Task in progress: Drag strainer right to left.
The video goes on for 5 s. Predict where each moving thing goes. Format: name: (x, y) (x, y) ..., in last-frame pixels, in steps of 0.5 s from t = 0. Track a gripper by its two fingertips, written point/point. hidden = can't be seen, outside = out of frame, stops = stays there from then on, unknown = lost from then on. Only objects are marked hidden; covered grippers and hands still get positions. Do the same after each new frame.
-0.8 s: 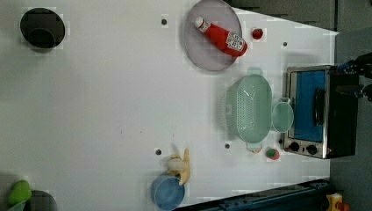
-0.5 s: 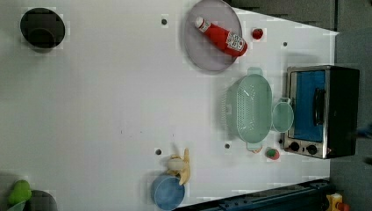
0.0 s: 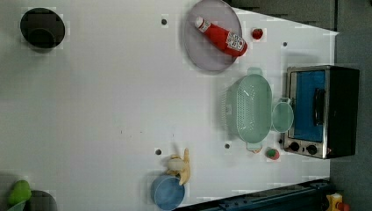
green oval strainer: (249, 109) (249, 109) (249, 109) (249, 109) (248, 109) (242, 111) (227, 110) (210, 112) (194, 109) (181, 105) (164, 106)
black robot gripper: outside outside outside (241, 101)/(245, 125) (237, 104)/(238, 129) (229, 105)/(228, 130) (214, 102)/(212, 129) (192, 103)/(191, 133) (176, 99)/(174, 129) (160, 97)/(159, 126) (139, 98)/(139, 129)

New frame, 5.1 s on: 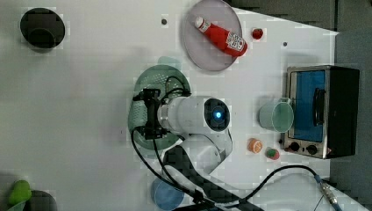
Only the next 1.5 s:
green oval strainer: (159, 107) (154, 106) stops
black robot gripper: (133, 99)/(134, 129) (129, 102)/(131, 132) (155, 96)/(163, 127) (191, 88)/(206, 118)

